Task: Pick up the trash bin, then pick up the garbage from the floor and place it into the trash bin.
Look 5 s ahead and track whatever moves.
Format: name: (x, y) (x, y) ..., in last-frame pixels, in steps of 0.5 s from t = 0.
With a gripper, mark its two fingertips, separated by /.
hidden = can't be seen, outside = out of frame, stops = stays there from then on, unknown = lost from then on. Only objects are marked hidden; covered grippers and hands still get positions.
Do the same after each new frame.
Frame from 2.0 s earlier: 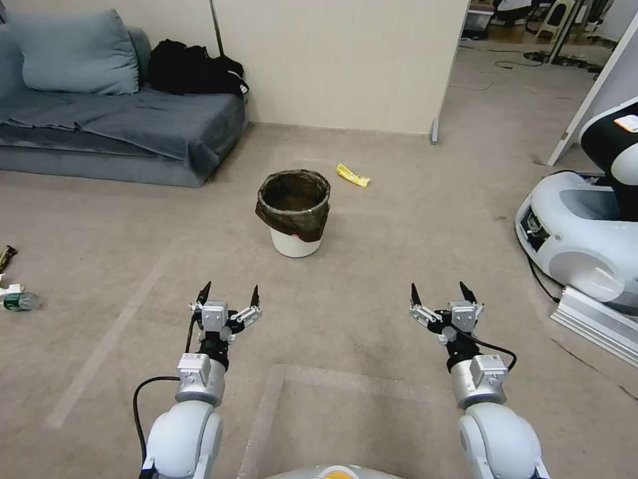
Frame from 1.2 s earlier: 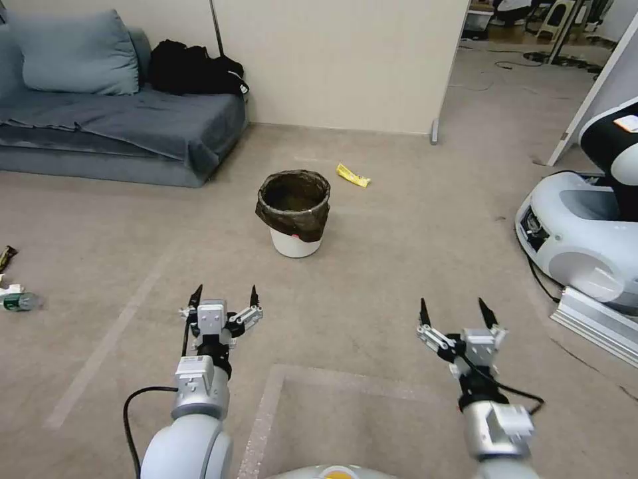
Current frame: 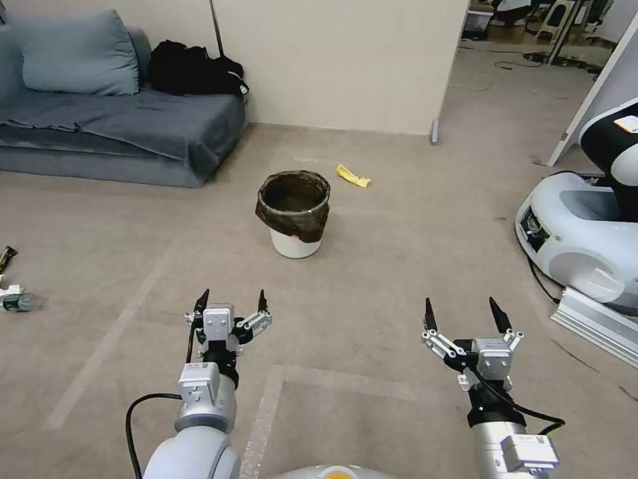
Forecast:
white trash bin with black liner: (293, 212) (291, 241) (289, 271) (287, 300) (287, 300) (287, 300) (287, 300) (286, 304) (298, 331) (297, 313) (294, 314)
yellow snack wrapper: (352, 177) (355, 194) (359, 211) (362, 228) stops
robot's left gripper: (208, 292)/(261, 290) (207, 291)/(260, 290) (206, 292)/(259, 290) (203, 291)/(257, 289) (206, 292)/(258, 289) (213, 276)/(258, 268) (217, 271)/(256, 262) (231, 303)/(264, 294) (250, 325)/(265, 321) (253, 324)/(255, 324) (246, 313)/(246, 313)
robot's right gripper: (490, 300)/(429, 301) (488, 300)/(427, 301) (485, 300)/(425, 302) (481, 300)/(422, 303) (474, 298)/(415, 302) (470, 298)/(412, 304) (461, 300)/(405, 308) (460, 303)/(404, 311) (461, 303)/(405, 310) (473, 294)/(414, 303) (469, 291)/(410, 299)

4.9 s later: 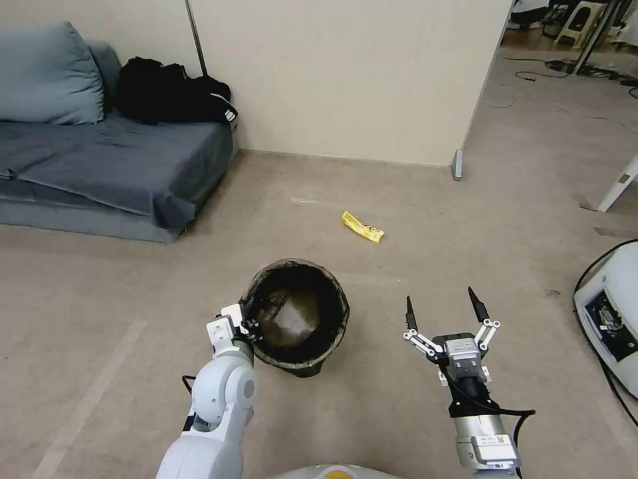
white trash bin with black liner: (295, 316) (288, 303) (280, 323) (275, 330) (272, 330) (272, 329) (274, 326) (272, 324) (270, 323) (266, 332) (267, 342)
yellow snack wrapper: (362, 228) (362, 228) (362, 228) (363, 240) (366, 260) (369, 284) stops
robot's left gripper: (247, 317)/(247, 317) (231, 302)/(231, 302) (219, 323)/(219, 323) (213, 330)/(213, 330) (212, 328)/(212, 328) (213, 327)/(214, 327) (214, 326)/(214, 326) (213, 322)/(213, 322) (213, 324)/(213, 324) (209, 333)/(209, 333) (210, 342)/(210, 342)
robot's right gripper: (468, 290)/(409, 299) (467, 289)/(408, 297) (462, 292)/(404, 299) (459, 293)/(401, 301) (458, 293)/(401, 301) (457, 293)/(400, 302) (452, 291)/(395, 301) (432, 256)/(387, 267) (380, 250)/(347, 266) (364, 255)/(341, 276) (380, 270)/(356, 287)

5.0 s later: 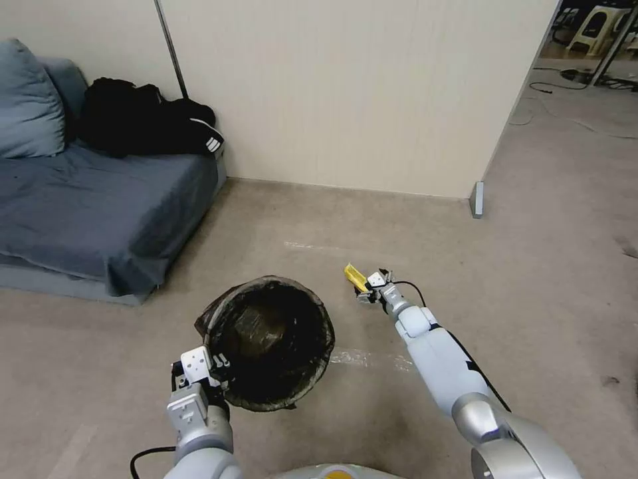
white trash bin with black liner: (267, 342) (266, 349) (264, 355) (267, 355) (269, 354) (266, 351) (267, 346) (272, 345) (274, 348) (277, 352) (278, 363)
yellow snack wrapper: (369, 284) (368, 284) (367, 283) (365, 280) (371, 277) (374, 272) (377, 278) stops
robot's left gripper: (210, 342)/(210, 342) (206, 350)/(207, 350) (205, 352)/(205, 352) (208, 351)/(208, 351) (211, 350)/(211, 350) (209, 349)/(209, 348) (211, 345)/(211, 345) (218, 346)/(219, 346) (220, 347)/(220, 347) (223, 349)/(223, 349) (223, 357)/(223, 357)
robot's right gripper: (380, 270)/(356, 287) (390, 287)/(364, 298) (393, 295)/(372, 301) (384, 295)/(378, 297) (381, 297)/(381, 297) (378, 285)/(378, 285) (386, 281)/(386, 281) (386, 272)/(386, 272) (387, 271)/(383, 273) (386, 249)/(367, 255) (375, 269)/(348, 277)

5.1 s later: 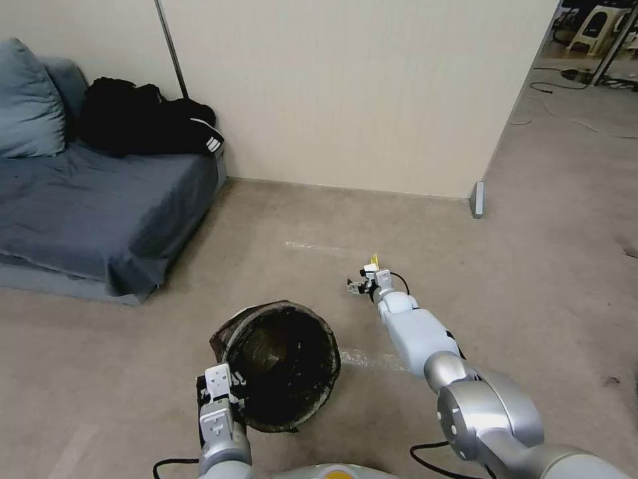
white trash bin with black liner: (278, 365) (280, 374) (282, 375) (283, 375) (282, 374) (279, 368) (281, 358) (292, 361) (296, 362) stops
yellow snack wrapper: (378, 279) (380, 278) (378, 279) (382, 277) (388, 271) (389, 252) (366, 251) (311, 311) (287, 332) (284, 338) (285, 342)
robot's left gripper: (224, 360)/(224, 360) (225, 367)/(226, 367) (227, 367)/(227, 367) (228, 366)/(228, 366) (227, 366)/(228, 366) (224, 364)/(224, 364) (230, 352)/(230, 352) (243, 353)/(243, 353) (239, 351)/(247, 349) (245, 347)/(253, 344) (238, 352)/(265, 338)
robot's right gripper: (377, 274)/(350, 281) (393, 292)/(365, 295) (389, 296)/(371, 297) (381, 296)/(377, 296) (378, 293)/(378, 293) (383, 267)/(383, 267) (357, 273)/(357, 273) (305, 345)/(305, 345) (286, 361)/(286, 361) (286, 370)/(286, 370) (297, 367)/(297, 368)

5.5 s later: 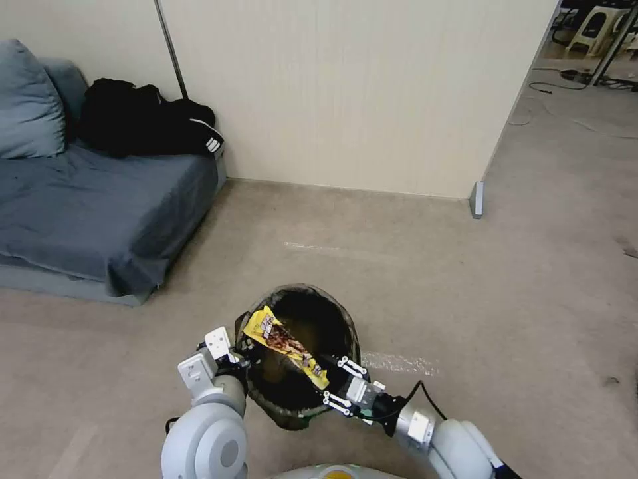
white trash bin with black liner: (298, 355) (297, 361) (295, 362) (292, 364) (290, 365) (288, 365) (287, 365) (286, 363) (284, 361) stops
yellow snack wrapper: (285, 346) (289, 367) (279, 379) (274, 379) (272, 380) (270, 381) (268, 382) (268, 381) stops
robot's left gripper: (229, 345)/(260, 329) (229, 345)/(260, 328) (229, 348)/(260, 331) (224, 351)/(255, 335) (218, 356)/(250, 340) (218, 350)/(250, 335) (217, 347)/(250, 331) (215, 346)/(248, 330) stops
robot's right gripper: (317, 355)/(306, 377) (334, 349)/(315, 399) (339, 345)/(320, 397) (362, 305)/(328, 356) (440, 264)/(383, 283) (463, 280)/(411, 288) (460, 272)/(408, 278) (457, 271)/(405, 277) (455, 269)/(403, 277) (453, 270)/(400, 278) (450, 271)/(398, 280)

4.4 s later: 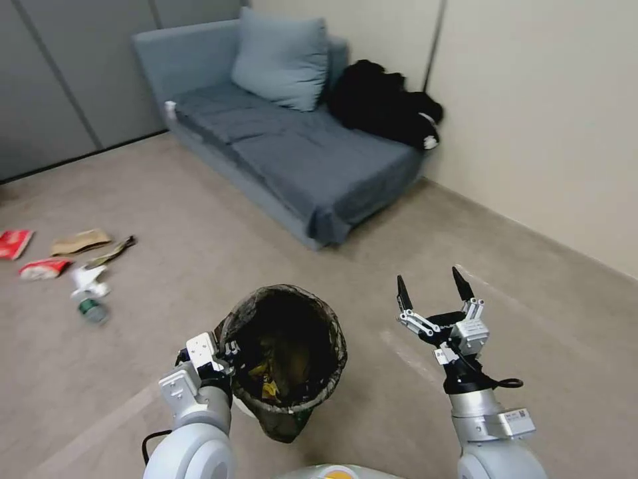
robot's right gripper: (453, 270)/(400, 279) (451, 270)/(399, 279) (448, 271)/(396, 281) (447, 270)/(395, 279) (446, 270)/(394, 280) (446, 271)/(393, 281) (446, 272)/(393, 283) (446, 272)/(394, 282) (446, 271)/(394, 282) (445, 268)/(393, 278) (455, 223)/(401, 231)

